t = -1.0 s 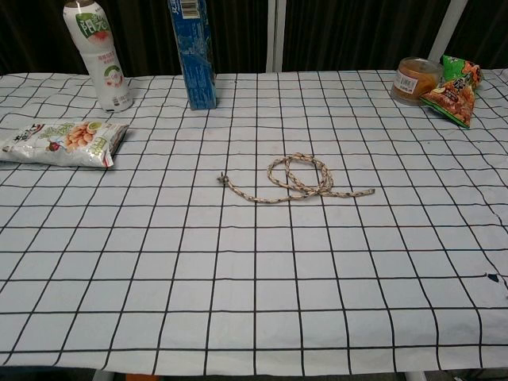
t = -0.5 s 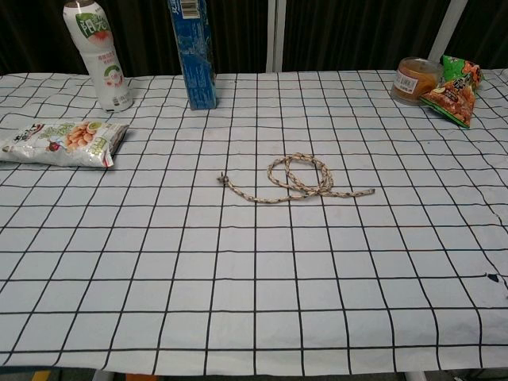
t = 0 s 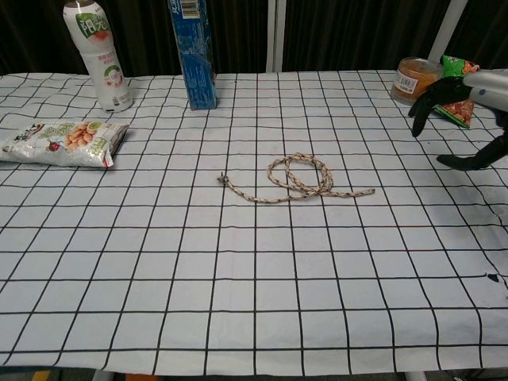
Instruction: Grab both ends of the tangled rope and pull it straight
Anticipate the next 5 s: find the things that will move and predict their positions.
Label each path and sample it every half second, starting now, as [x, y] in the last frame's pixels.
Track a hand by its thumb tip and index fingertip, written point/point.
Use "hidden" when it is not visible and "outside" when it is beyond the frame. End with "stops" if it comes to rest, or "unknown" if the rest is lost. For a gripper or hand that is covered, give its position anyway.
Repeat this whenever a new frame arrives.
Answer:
beige braided rope: [296, 179] [296, 179] [296, 179] [296, 179] [295, 179] [296, 179] [302, 173] stops
left robot hand: outside outside outside outside outside outside outside [120, 164]/[151, 131] [206, 179]/[229, 152] [242, 191]/[257, 171] [248, 192]/[256, 183]
right robot hand: [437, 158]/[415, 136] [372, 191]/[358, 173] [356, 193]/[349, 187] [356, 195]/[350, 190] [353, 195]/[348, 190] [356, 194]/[352, 190] [367, 165]/[363, 161] [370, 157]/[365, 153] stops

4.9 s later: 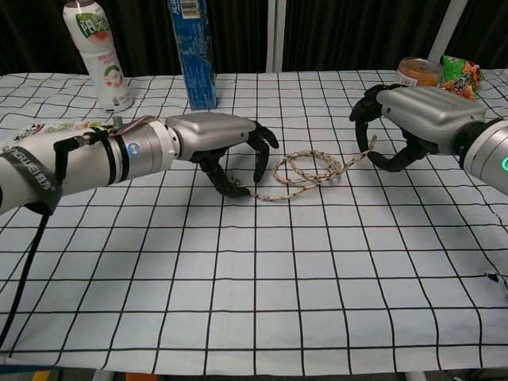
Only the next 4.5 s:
beige braided rope: [304, 170] [304, 170] [305, 170] [305, 169] [310, 163] [313, 159] [307, 160] [302, 171] [302, 180] [302, 182]
left robot hand: [248, 192]/[256, 182] [248, 194]/[253, 187] [249, 195]/[252, 190] [248, 194]/[250, 190] [213, 170]/[216, 164] [132, 160]/[134, 154] [88, 160]/[89, 154] [75, 166]/[77, 160] [75, 174]/[85, 159] outside
right robot hand: [368, 155]/[364, 151] [369, 155]/[364, 151] [370, 156]/[365, 152] [372, 156]/[368, 152] [399, 139]/[394, 135] [482, 120]/[477, 116] outside outside outside outside

